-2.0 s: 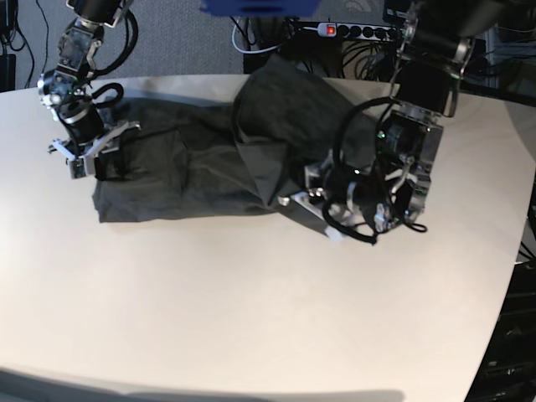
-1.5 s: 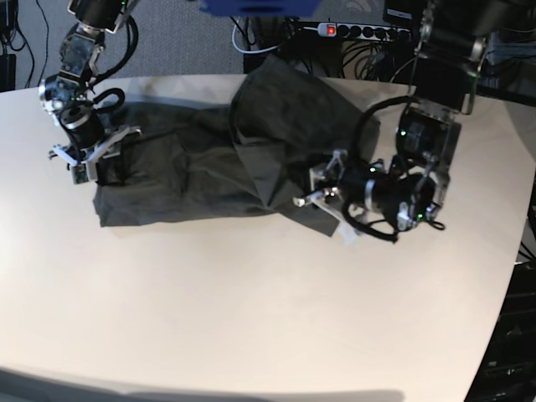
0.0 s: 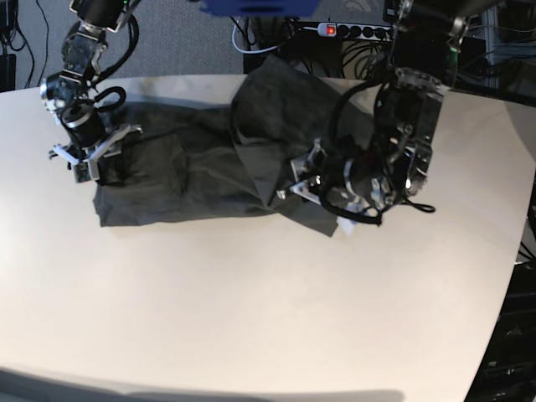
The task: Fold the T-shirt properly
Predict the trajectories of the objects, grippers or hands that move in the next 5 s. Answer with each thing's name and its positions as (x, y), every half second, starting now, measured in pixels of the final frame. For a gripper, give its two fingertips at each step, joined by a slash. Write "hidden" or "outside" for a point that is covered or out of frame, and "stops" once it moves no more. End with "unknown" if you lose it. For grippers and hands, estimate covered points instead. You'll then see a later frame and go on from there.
robot's left gripper: (311, 168)/(290, 176) (306, 169)/(283, 172) (310, 174)/(287, 173) (303, 176)/(280, 175) (297, 183)/(275, 180) (307, 190)/(285, 188) (300, 180)/(278, 178) (289, 178)/(266, 176) (293, 175)/(271, 174) (291, 177)/(269, 175) (274, 174)/(267, 174)

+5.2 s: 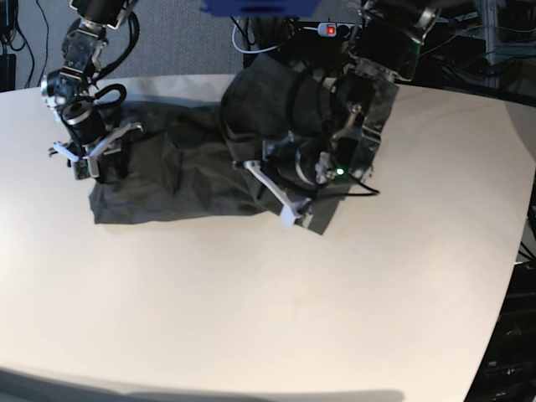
robot's left gripper: (263, 172)/(261, 172) (276, 190)/(274, 190) (248, 218)/(246, 218) (269, 190)/(266, 190) (270, 174)/(247, 176) (277, 179)/(254, 181) (284, 171)/(262, 173) (277, 171)/(254, 172) (262, 177)/(239, 177) (270, 174)/(247, 174) (262, 174)/(258, 174)

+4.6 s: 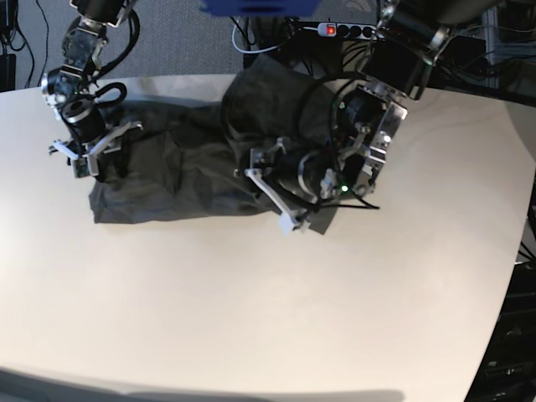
robot's left gripper: (270, 174)/(247, 174) (262, 174)/(258, 174) (257, 186)/(253, 186) (253, 204)/(250, 204) (250, 203)/(247, 204) (274, 192)/(254, 192) (287, 196)/(253, 197) (270, 183)/(236, 178) (274, 179)/(240, 176) (267, 186)/(234, 183) (250, 178)/(248, 177)

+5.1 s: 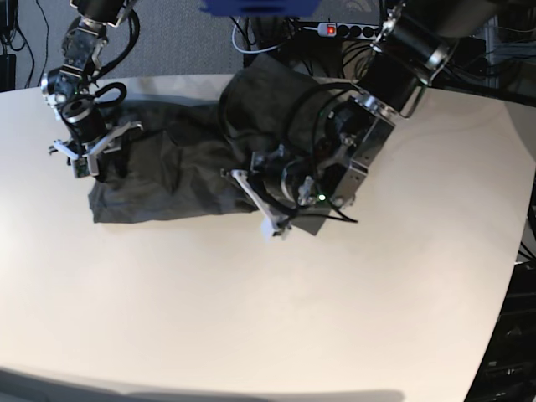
dark grey T-shirt: (231, 153) (230, 158) (227, 165) stops
robot's left gripper: (250, 178)/(247, 178) (258, 204)/(256, 205) (237, 226)/(235, 226) (252, 221)/(250, 222) (237, 235)/(234, 235) (253, 236)/(250, 237) (255, 237)/(253, 238) (248, 227)/(246, 229) (254, 221)/(241, 227) (258, 249)/(244, 255) (276, 217)/(274, 218)

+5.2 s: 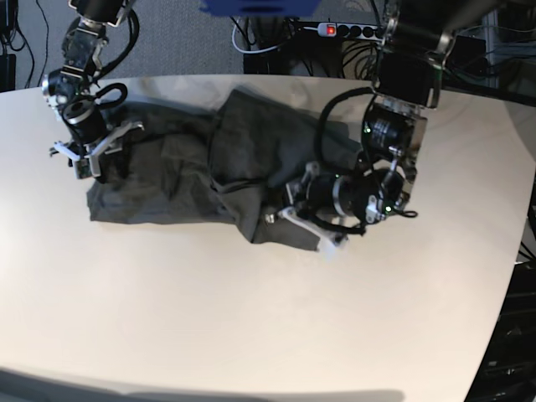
robot's left gripper: (276, 206)/(275, 207) (307, 196)/(305, 196) (307, 196)/(305, 197) (311, 191)/(310, 192) stops
robot's right gripper: (124, 172)/(107, 176) (124, 173)/(107, 176) (116, 172)/(99, 177) (81, 196)/(62, 200) (47, 203)/(30, 201) (39, 191)/(24, 186) (68, 180)/(56, 174) (89, 173)/(72, 163) (97, 176)/(80, 166) (109, 180)/(93, 170) (122, 179)/(106, 169)

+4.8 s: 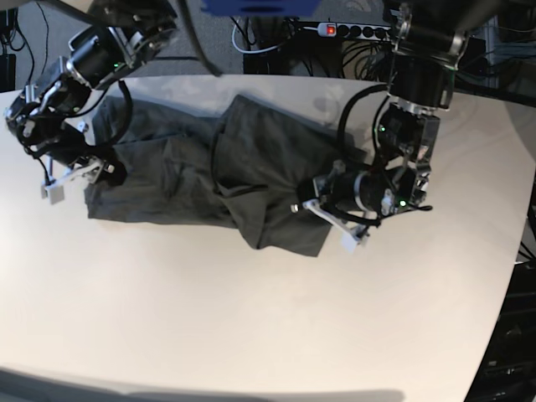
dark grey T-shirt: (224, 170) (224, 170) (224, 170) (234, 170) (250, 169) (248, 172) (248, 173) (262, 173) (276, 170) (296, 171) (323, 156)
robot's left gripper: (311, 189)/(311, 189) (311, 189)/(310, 189) (312, 189)/(311, 189) (311, 189)/(310, 189) (312, 189)/(311, 189) (314, 185)/(313, 186) (315, 182)/(314, 183) (325, 176)/(324, 176) (326, 174)/(325, 174) (326, 173)/(325, 173) (341, 161)/(340, 161)
robot's right gripper: (121, 180)/(105, 169) (128, 175)/(117, 169) (123, 168)/(121, 167) (140, 175)/(138, 175) (198, 154)/(195, 155) (185, 168)/(183, 169) (200, 200)/(198, 203) (244, 185)/(241, 188) (316, 187)/(314, 190) (355, 180)/(354, 183) (364, 188)/(363, 191)

